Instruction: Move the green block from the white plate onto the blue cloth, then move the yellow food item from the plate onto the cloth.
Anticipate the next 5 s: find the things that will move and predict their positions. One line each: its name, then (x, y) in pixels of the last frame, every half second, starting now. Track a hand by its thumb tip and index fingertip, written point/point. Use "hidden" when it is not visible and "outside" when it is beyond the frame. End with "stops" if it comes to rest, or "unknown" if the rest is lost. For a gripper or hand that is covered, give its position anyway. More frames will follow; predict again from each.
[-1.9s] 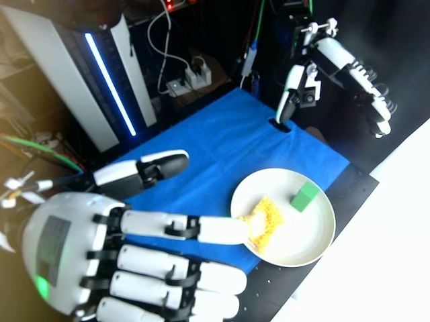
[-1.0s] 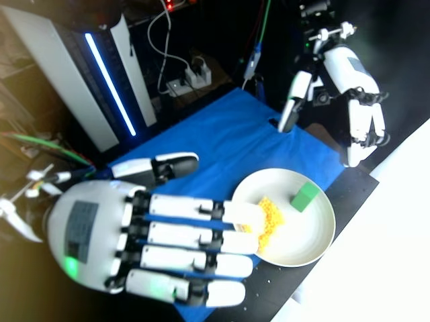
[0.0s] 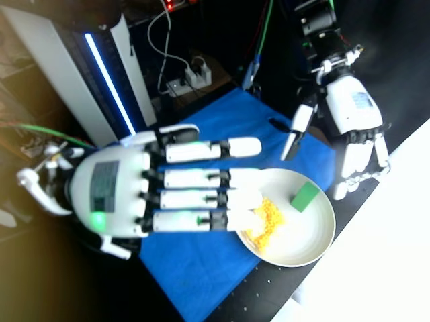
green block: (305, 197) (305, 197) (305, 197) (305, 196) (303, 193) (302, 191) (305, 187) (308, 167) (277, 155) (261, 136) (249, 132)
left robot hand: (198, 133)/(261, 146) (200, 130)/(261, 141) (202, 124)/(262, 131) (202, 118)/(263, 123) (201, 113)/(264, 121) (201, 109)/(265, 119) (203, 111)/(263, 115) (205, 115)/(265, 116) (205, 123)/(265, 132) (202, 135)/(263, 160) (203, 140)/(265, 168)
right robot hand: (284, 160)/(337, 198) (281, 169)/(331, 208) (284, 173)/(331, 210) (289, 175)/(329, 207) (291, 179)/(318, 203) (292, 183)/(307, 199) (297, 179)/(311, 195) (297, 160)/(314, 176) (270, 142)/(275, 166) (254, 127)/(253, 137) (240, 122)/(241, 134)

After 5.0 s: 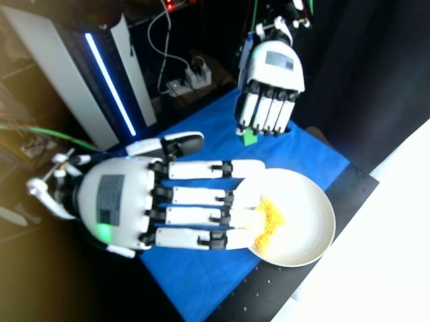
green block: (249, 132) (244, 135) (240, 138) (237, 140) stops
left robot hand: (203, 140)/(265, 168) (203, 142)/(264, 171) (204, 144)/(264, 174) (205, 145)/(264, 176) (211, 149)/(274, 179) (225, 155)/(298, 183) (239, 167)/(318, 192) (253, 202)/(320, 219) (257, 209)/(319, 223) (262, 210)/(329, 228) (262, 208)/(328, 229)
right robot hand: (240, 122)/(241, 134) (238, 125)/(241, 138) (236, 127)/(241, 142) (231, 124)/(240, 148) (233, 113)/(259, 146) (252, 105)/(311, 134) (267, 98)/(354, 122) (268, 96)/(361, 112) (265, 98)/(361, 113) (263, 99)/(353, 113) (260, 97)/(350, 111)

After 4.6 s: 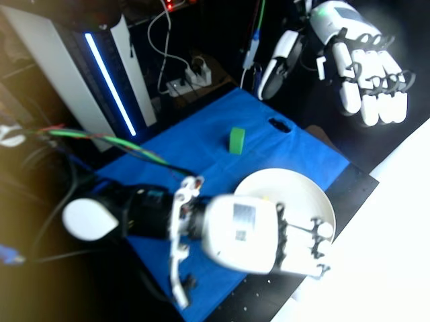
yellow snack packet: (261, 223) hidden hidden hidden hidden hidden (232, 171) (215, 169) hidden (208, 158) (208, 158)
left robot hand: (263, 210)/(331, 229) (261, 208)/(327, 229) (259, 205)/(322, 228) (259, 198)/(313, 217) (260, 190)/(304, 207) (261, 182)/(294, 196) (232, 156)/(259, 162) (214, 153)/(236, 158) (199, 130)/(246, 134) (194, 123)/(258, 145) (179, 135)/(237, 148)
right robot hand: (262, 99)/(351, 113) (260, 96)/(350, 111) (258, 94)/(350, 109) (263, 96)/(355, 114) (267, 99)/(361, 120) (272, 101)/(366, 125) (275, 111)/(361, 138) (276, 111)/(361, 137) (275, 110)/(359, 138) (271, 104)/(356, 131) (247, 72)/(341, 97)

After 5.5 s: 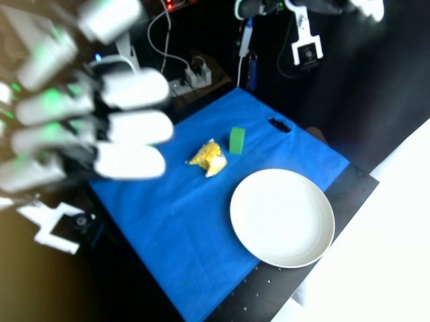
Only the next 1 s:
left robot hand: (133, 64)/(140, 5) (110, 39)/(64, 0) (106, 32)/(71, 0)
right robot hand: (239, 16)/(366, 13) (230, 13)/(346, 0) outside

